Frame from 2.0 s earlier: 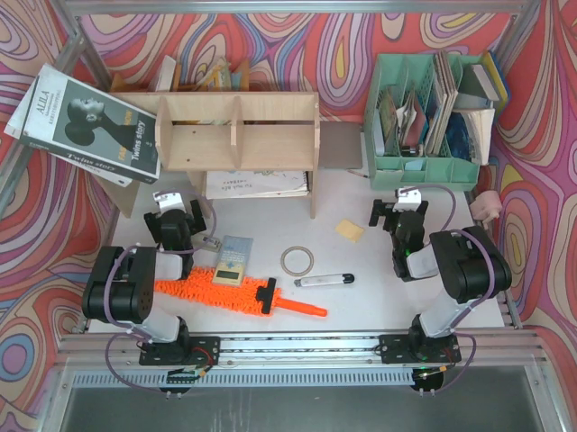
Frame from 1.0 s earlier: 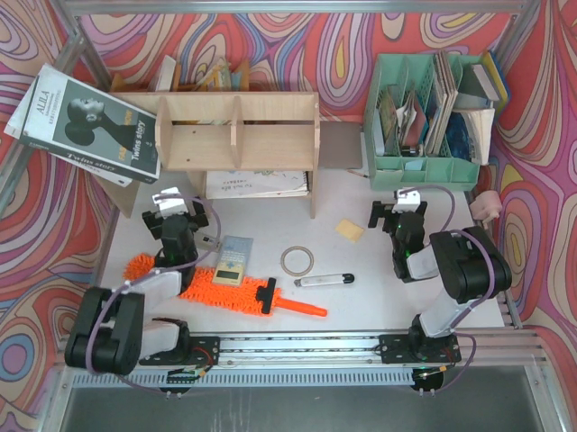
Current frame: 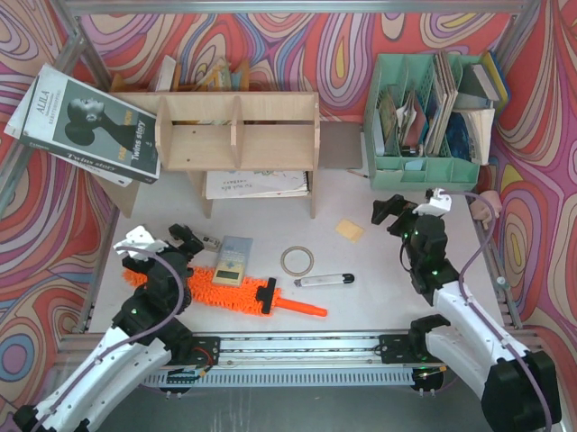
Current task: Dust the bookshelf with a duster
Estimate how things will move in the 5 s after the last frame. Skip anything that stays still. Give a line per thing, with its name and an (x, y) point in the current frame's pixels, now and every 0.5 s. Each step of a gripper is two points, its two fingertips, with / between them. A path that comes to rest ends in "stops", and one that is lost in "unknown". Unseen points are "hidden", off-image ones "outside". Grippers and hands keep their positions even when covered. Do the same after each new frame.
grey and yellow calculator: (233, 261) (233, 261) (233, 261) (233, 261) (233, 261) (233, 261) (233, 261) (233, 261) (235, 262) (235, 259) (240, 250)
robot's left gripper: (158, 245)/(187, 227) (175, 250)/(205, 234) (207, 267)/(239, 264) (215, 272)/(247, 272) (217, 270)/(249, 272) (219, 265)/(251, 267) (220, 266)/(251, 267) (219, 269)/(250, 270) (223, 267)/(250, 269) (225, 266)/(248, 268) (228, 258)/(252, 259)
robot's right gripper: (376, 202)/(403, 210) (356, 225)/(382, 230) (352, 235)/(379, 240) stops

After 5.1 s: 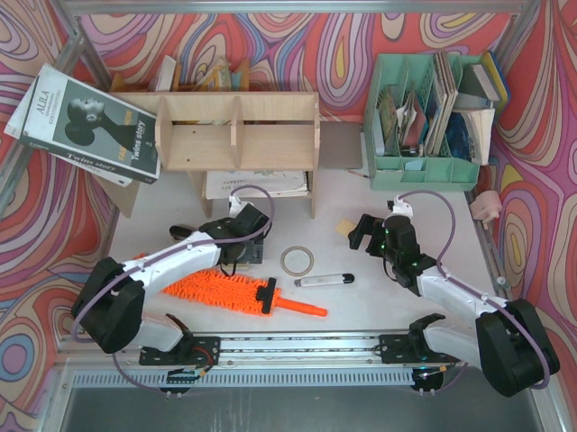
grey and yellow calculator: (242, 247) (250, 247) (259, 247) stops
robot's left gripper: (232, 255)/(255, 256) (247, 250)/(269, 250) (250, 249)/(273, 250) (240, 241)/(271, 240) (183, 257)/(215, 245) (167, 269)/(198, 255) stops
robot's right gripper: (351, 235)/(376, 240) (351, 235)/(376, 240) (351, 235)/(376, 240) (328, 242)/(355, 239) (266, 282)/(296, 273) (255, 294)/(285, 289) (247, 295)/(273, 291) (252, 296)/(271, 293) (257, 295)/(271, 294) (262, 291)/(276, 290) (283, 281)/(295, 282)

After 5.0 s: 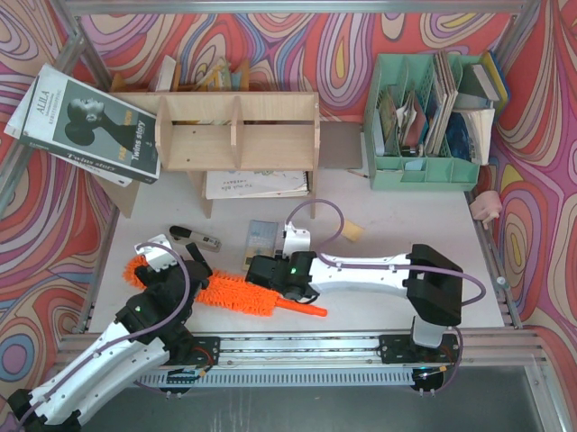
orange fluffy duster: (219, 291) (219, 291) (219, 291) (219, 291) (218, 290) (214, 289) (211, 289) (209, 289) (203, 285) (189, 280) (174, 274)
robot's left gripper: (169, 269)/(200, 256) (176, 272)/(206, 258) (177, 278)/(202, 258) (177, 281)/(200, 258) (176, 285)/(197, 261) (177, 288)/(196, 262) (175, 289)/(193, 262) (181, 292)/(197, 266) (188, 287)/(198, 271) (188, 268)/(188, 267) (171, 264)/(173, 260)
robot's right gripper: (283, 281)/(295, 282) (270, 281)/(292, 276) (260, 298)/(283, 279) (251, 308)/(267, 285) (248, 310)/(260, 290) (246, 301)/(249, 295) (243, 306)/(246, 300) (242, 302)/(245, 297) (236, 303)/(239, 297) (229, 306)/(238, 293) (242, 321)/(256, 292)

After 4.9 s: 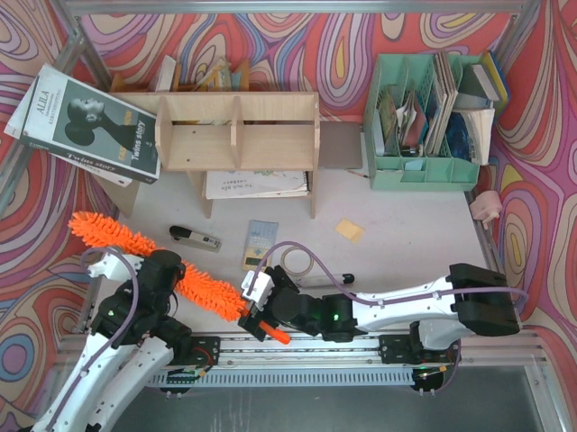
orange fluffy duster: (175, 274) (169, 273) (164, 271) (164, 272) (171, 270) (179, 261) (177, 227) (148, 223) (141, 204) (132, 208) (130, 206)
robot's left gripper: (172, 264)/(175, 260) (165, 262)/(167, 257) (163, 263)/(165, 258) (164, 263)/(166, 259) (148, 274)/(157, 251) (98, 296)/(106, 267) (120, 293)/(135, 264) (145, 290)/(164, 264) (158, 281)/(181, 258) (158, 277)/(183, 257) (161, 274)/(186, 255)
robot's right gripper: (241, 318)/(256, 290) (239, 325)/(253, 297) (232, 315)/(244, 295) (234, 311)/(239, 303) (245, 308)/(250, 299) (264, 297)/(269, 288) (255, 277)/(261, 269) (229, 264)/(235, 256) (220, 254)/(226, 246) (215, 265)/(221, 257) (214, 246)/(219, 237)

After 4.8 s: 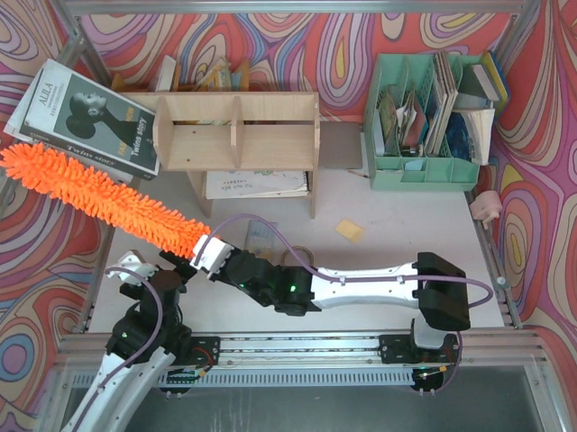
orange fluffy duster: (126, 207) (137, 205) (128, 182) (131, 171) (144, 174) (153, 179) (160, 188) (134, 178) (154, 187) (133, 164) (158, 188)
robot's left gripper: (160, 275)/(184, 256) (162, 273)/(187, 254) (164, 272)/(190, 254) (172, 269)/(199, 253) (195, 257)/(223, 248) (195, 255)/(223, 247) (177, 258)/(205, 247) (173, 261)/(200, 248) stops
robot's right gripper: (213, 256)/(219, 248) (225, 226)/(229, 218) (216, 182)/(219, 173) (226, 181)/(227, 173) (242, 179)/(243, 171) (235, 170)/(236, 162) (243, 188)/(243, 181) (229, 176)/(230, 168) (246, 195)/(246, 187) (227, 167)/(229, 158) (244, 194)/(245, 187)

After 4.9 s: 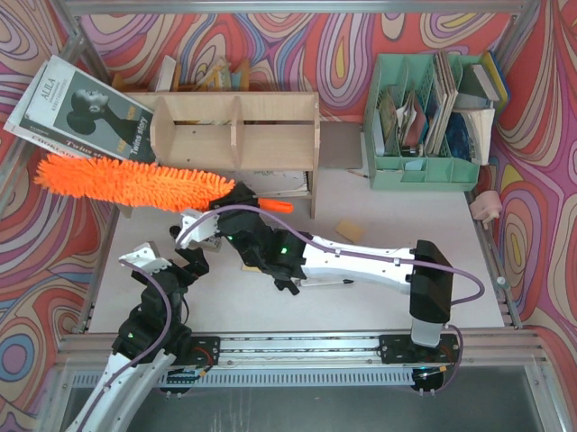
orange fluffy duster: (155, 186) (166, 192) (176, 198) (156, 182) (176, 199) (143, 200) (129, 174) (135, 179) (149, 181) (145, 176) (138, 172)
robot's right gripper: (238, 190)/(239, 182) (234, 177)/(235, 169) (253, 201)/(254, 193) (242, 189)/(244, 181) (261, 211)/(263, 203) (242, 230)/(245, 221) (217, 235)/(225, 227) (195, 250)/(203, 244) (208, 251)/(216, 246) (193, 251)/(201, 245) (199, 244)/(207, 239)

